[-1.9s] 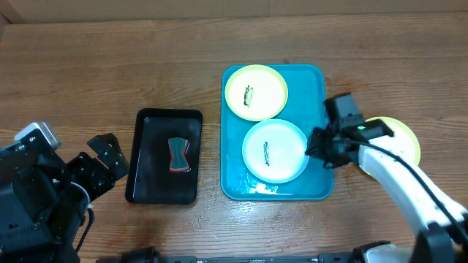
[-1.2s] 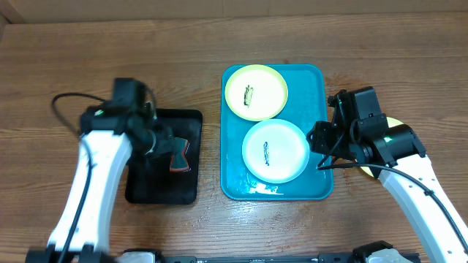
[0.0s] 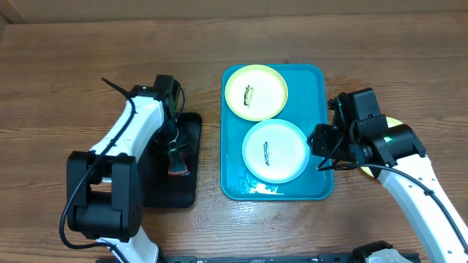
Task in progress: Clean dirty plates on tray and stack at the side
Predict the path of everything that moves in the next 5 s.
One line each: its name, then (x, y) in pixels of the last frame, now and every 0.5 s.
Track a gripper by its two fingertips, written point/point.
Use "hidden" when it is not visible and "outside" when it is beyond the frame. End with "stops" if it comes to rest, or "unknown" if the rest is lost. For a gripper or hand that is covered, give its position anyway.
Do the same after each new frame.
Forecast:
green and red sponge: (178, 159) (176, 147) (173, 138) (172, 133) (174, 132) (248, 128) (261, 146) (274, 141) (277, 138) (273, 137) (269, 137)
robot's left gripper: (168, 158)/(183, 153) (177, 161)/(178, 161) (172, 136)/(172, 136) (163, 130)/(163, 130) (170, 129)/(170, 129) (249, 121)/(249, 121) (261, 145)/(262, 145) (262, 137)/(262, 137) (285, 150)/(285, 150) (250, 156)/(250, 156) (262, 135)/(263, 135)
robot's right gripper: (309, 142)/(321, 144) (309, 142)/(321, 144) (320, 138)/(334, 141) (305, 140)/(320, 143) (304, 151)/(304, 151) (304, 153)/(304, 153) stops

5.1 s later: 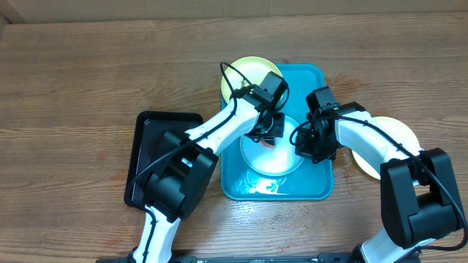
light blue plate: (273, 144) (270, 148) (266, 152) (272, 147) (275, 145) (274, 145) (274, 145) (274, 145) (275, 145) (196, 133) (179, 143)
green and red sponge: (268, 137) (258, 145) (248, 154) (264, 149) (285, 155) (263, 162) (211, 140) (177, 159) (184, 156) (184, 156) hidden
robot's left gripper: (274, 134)/(274, 134) (285, 150)/(285, 150) (245, 154)/(245, 154) (272, 138)/(272, 138) (294, 156)/(294, 156) (261, 161)/(261, 161) (210, 136)/(210, 136) (175, 157)/(176, 156) (157, 144)/(185, 135) (129, 134)/(167, 116) (124, 139)/(164, 121)
robot's right gripper: (303, 156)/(303, 156) (302, 156)/(302, 156) (298, 157)/(298, 157) (304, 156)/(304, 156) (305, 156)/(306, 156) (304, 156)/(305, 156) (304, 156)/(305, 156) (304, 156)/(304, 156) (307, 144)/(307, 144) (237, 122)/(237, 122) (213, 134)/(213, 134)

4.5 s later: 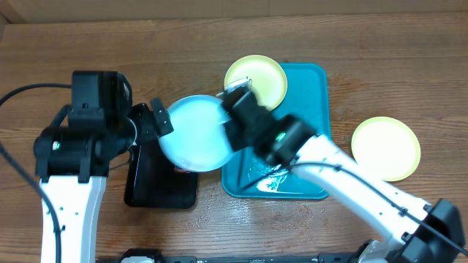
light blue plate: (196, 133) (179, 143) (181, 145) (179, 146) (180, 145) (176, 141) (172, 138) (171, 138) (191, 133) (288, 105) (365, 113)
robot's left gripper: (129, 134)/(167, 116) (124, 139)/(164, 121) (125, 138)/(164, 120) (129, 137)/(168, 119) (118, 142)/(159, 124) (81, 169)/(124, 141) stops
robot's right gripper: (237, 122)/(237, 122) (213, 134)/(213, 134) (210, 139)/(210, 139) (209, 140)/(209, 140) (211, 141)/(211, 141) (208, 139)/(208, 139) (207, 135)/(207, 135) (206, 135)/(206, 135) (210, 135)/(210, 135) (308, 105)/(308, 105) (411, 139)/(411, 139)

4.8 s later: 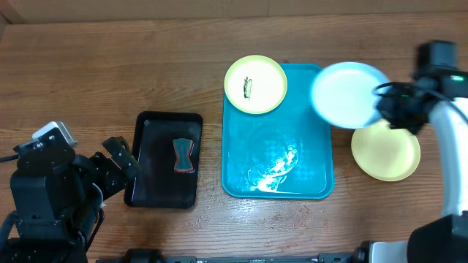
light blue plate: (350, 95) (388, 140) (386, 148) stops
yellow plate: (255, 84) (255, 84) (255, 84) (255, 84) (255, 84) (255, 86) (257, 96) (263, 104) (264, 129) (269, 138) (270, 139)
robot's left gripper: (81, 169)/(123, 141) (81, 169)/(123, 141) (81, 169)/(123, 141) (81, 169)/(123, 141) (82, 155)/(122, 126) (103, 147)/(141, 120) (120, 155)/(158, 131) (125, 152)/(163, 135) (119, 158)/(161, 141) (120, 157)/(162, 144) (154, 156)/(169, 152)
robot's right gripper: (386, 118)/(386, 118) (409, 170)/(409, 170) (397, 148)/(408, 163) (309, 137)/(324, 140) (286, 126)/(302, 127) (288, 78)/(308, 80) (278, 92)/(289, 94) (296, 105)/(296, 105) (298, 135)/(298, 135) (303, 145)/(313, 147) (294, 137)/(308, 138)

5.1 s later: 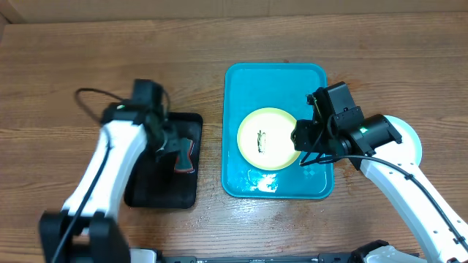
green and red sponge: (184, 156) (184, 153) (184, 151) (185, 153) (185, 156) (185, 160) (183, 153) (176, 148) (219, 119) (239, 123) (250, 138)
robot's left gripper: (162, 154)/(176, 151) (182, 157)/(182, 157) (180, 144)/(182, 143) (180, 153)/(184, 152) (182, 158)/(183, 158) (178, 153)/(187, 151) (181, 154)/(181, 154) (175, 143)/(175, 143) (218, 104)/(219, 104) (262, 124)/(262, 124) (268, 142)/(268, 142)
robot's right gripper: (293, 137)/(307, 139) (292, 138)/(306, 139) (292, 138)/(306, 140) (292, 139)/(306, 140) (292, 139)/(306, 140) (292, 139)/(306, 140) (294, 138)/(308, 140) (315, 131)/(336, 138) (299, 137)/(312, 140) (301, 144)/(301, 144) (301, 145)/(302, 145)

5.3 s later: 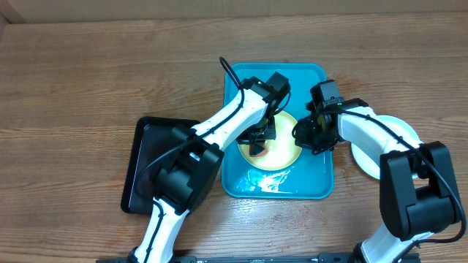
yellow plate: (270, 139) (271, 136) (273, 136) (269, 136) (270, 134) (272, 136) (271, 140) (271, 140) (260, 130) (248, 118) (208, 113)
green and red sponge: (257, 147) (262, 143) (279, 147) (257, 146) (258, 139) (270, 138) (243, 144) (187, 140) (176, 148) (176, 159) (176, 163)
robot's left gripper: (252, 143)/(252, 143) (272, 130)/(272, 130) (279, 144)/(279, 144) (247, 141)/(248, 141) (252, 130)/(252, 130) (281, 135)/(282, 135) (256, 136)/(256, 136) (178, 127)/(178, 127) (170, 162)/(178, 160) (158, 155)/(171, 149) (109, 143)/(149, 123)
robot's right gripper: (301, 145)/(301, 145) (302, 145)/(302, 145) (303, 146)/(303, 146) (300, 146)/(300, 146) (301, 147)/(301, 147) (303, 147)/(303, 147) (302, 147)/(302, 147) (302, 147)/(302, 147) (302, 148)/(302, 148) (304, 140)/(304, 140) (235, 111)/(235, 110)

